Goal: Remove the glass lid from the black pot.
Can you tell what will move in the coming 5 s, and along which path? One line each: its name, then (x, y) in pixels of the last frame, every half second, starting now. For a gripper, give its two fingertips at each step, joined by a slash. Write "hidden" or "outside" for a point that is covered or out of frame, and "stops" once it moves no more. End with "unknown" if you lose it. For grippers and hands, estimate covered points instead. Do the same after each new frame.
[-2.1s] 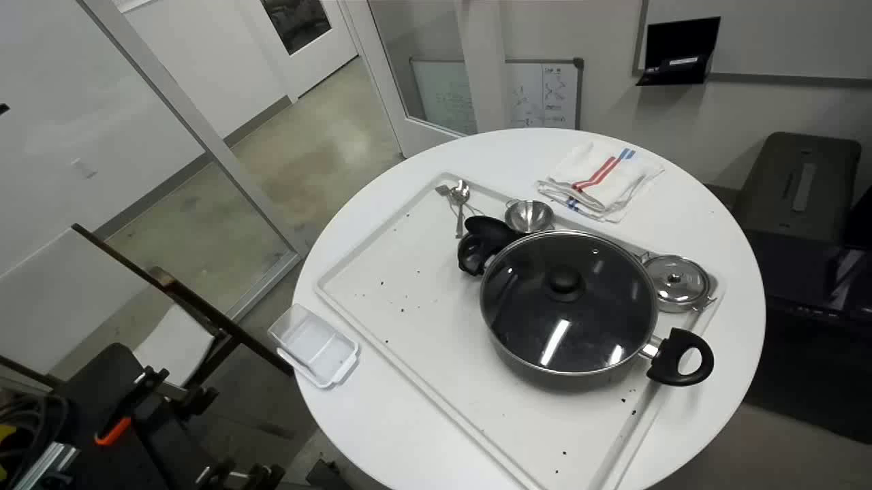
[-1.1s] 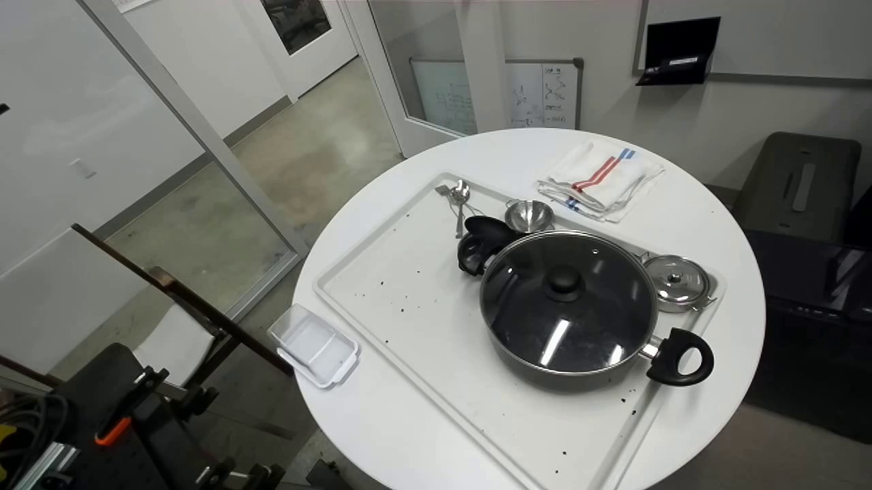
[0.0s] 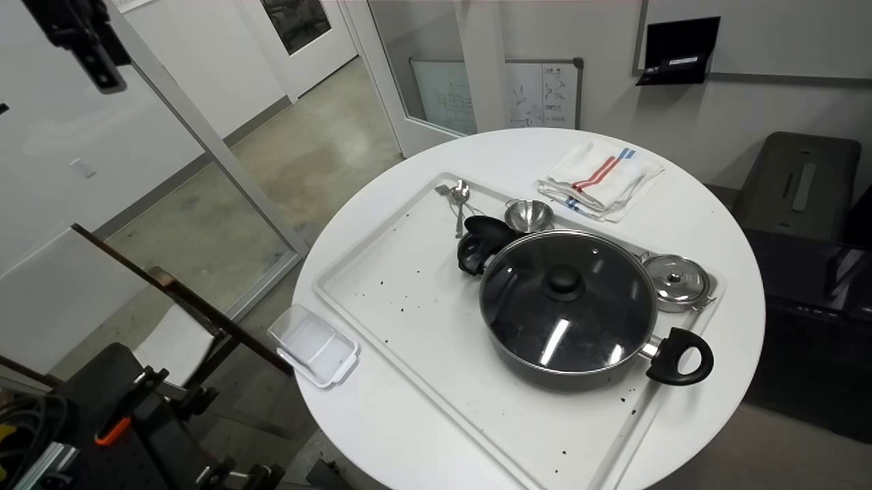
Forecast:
gripper: (112, 87)/(119, 65) (247, 117)/(257, 80) (352, 158)/(363, 115) (410, 199)/(425, 152) (452, 237)/(476, 185) (490, 260)/(524, 211) (519, 277)/(561, 232) (530, 294)/(573, 254) (538, 293)/(581, 255) (546, 299)/(587, 262) (555, 300)/(596, 265)

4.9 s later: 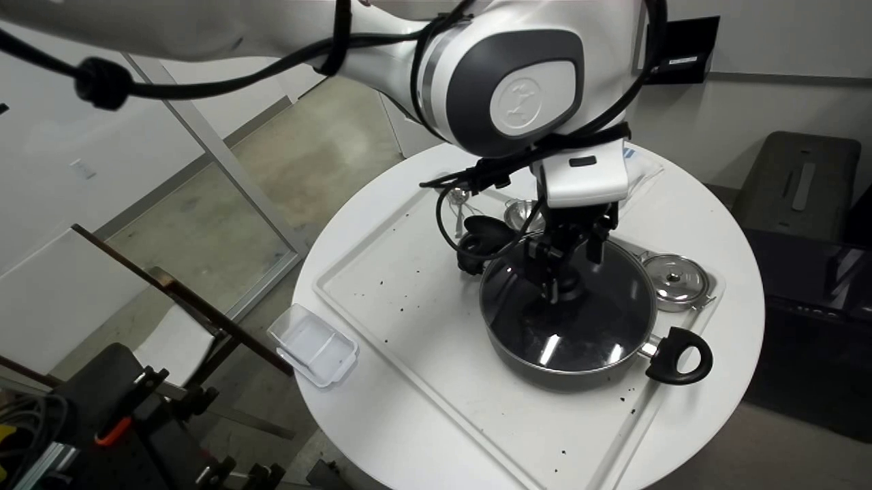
glass lid with black knob: (568, 299) (568, 299) (568, 299) (568, 299) (569, 299) (571, 299) (570, 299) (565, 297) (559, 295) (540, 289) (527, 274)
black two-handled pot: (570, 308) (570, 308) (570, 308) (570, 308) (571, 308) (573, 308) (571, 306) (568, 304) (561, 302) (544, 303) (542, 305)
gripper: (552, 302)/(594, 266) (557, 298)/(598, 264) (557, 299)/(599, 265) (551, 296)/(590, 262) (548, 301)/(587, 267) (559, 301)/(584, 277) (566, 298)/(586, 279) (564, 297)/(583, 277) (554, 294)/(570, 272) (534, 288)/(548, 265) (526, 273)/(538, 249)

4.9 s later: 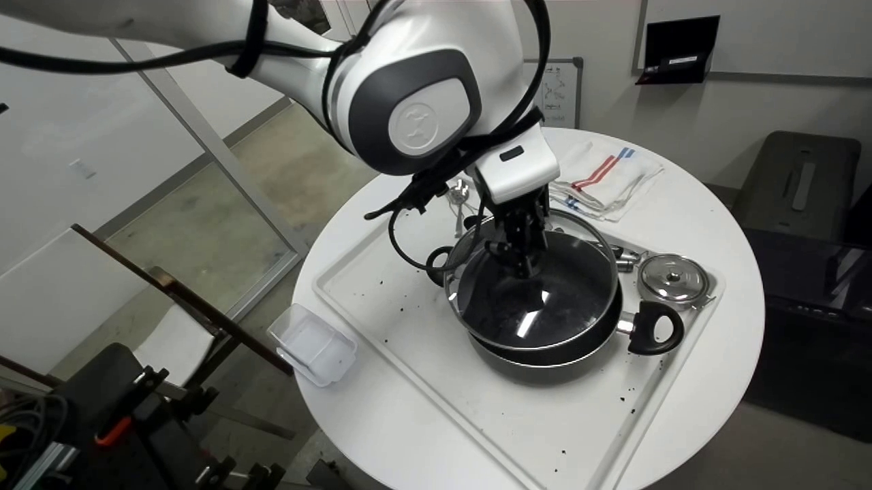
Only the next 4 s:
glass lid with black knob: (531, 278) (497, 249) (451, 229) (424, 233) (397, 237) (390, 257) (391, 276) (393, 285) (395, 287)
gripper: (528, 276)/(541, 253) (498, 242)/(505, 220) (455, 219)/(458, 202) (423, 206)/(422, 193) (394, 215)/(391, 205) (391, 245)/(386, 237) (395, 260)/(387, 253) (400, 270)/(388, 264) (404, 270)/(383, 263)

